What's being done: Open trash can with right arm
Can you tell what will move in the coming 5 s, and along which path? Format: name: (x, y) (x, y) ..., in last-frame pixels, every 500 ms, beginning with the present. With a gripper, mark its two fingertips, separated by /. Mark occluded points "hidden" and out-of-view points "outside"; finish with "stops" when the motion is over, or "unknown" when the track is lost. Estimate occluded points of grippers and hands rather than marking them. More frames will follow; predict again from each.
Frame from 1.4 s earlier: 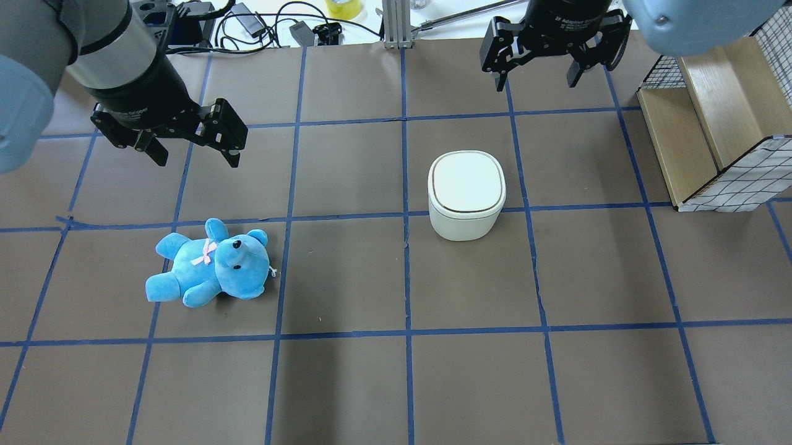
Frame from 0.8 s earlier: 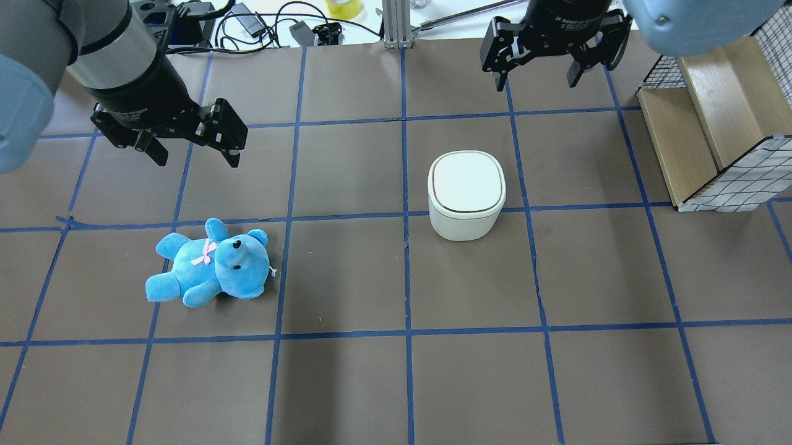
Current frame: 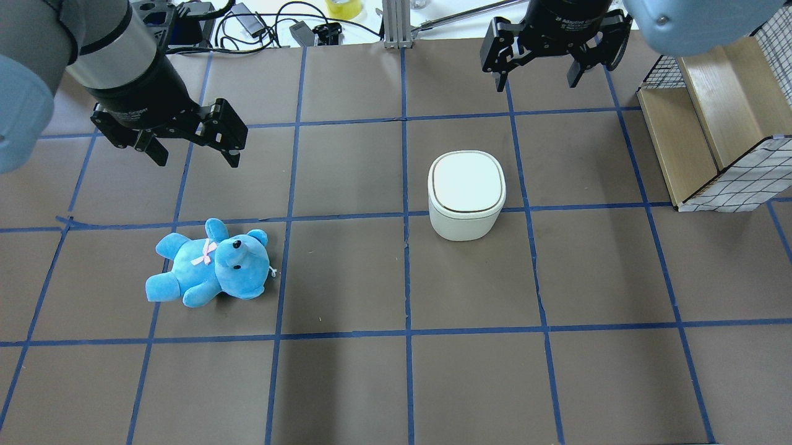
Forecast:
robot's right gripper: (502, 85)/(568, 82) (503, 86)/(569, 82) (501, 87)/(567, 84) (502, 133)/(530, 132) (501, 170)/(502, 170) (495, 172)/(495, 172) (493, 175)/(494, 175) (493, 177)/(493, 177) (494, 159)/(505, 159) (492, 107)/(548, 107) (512, 77)/(576, 79)

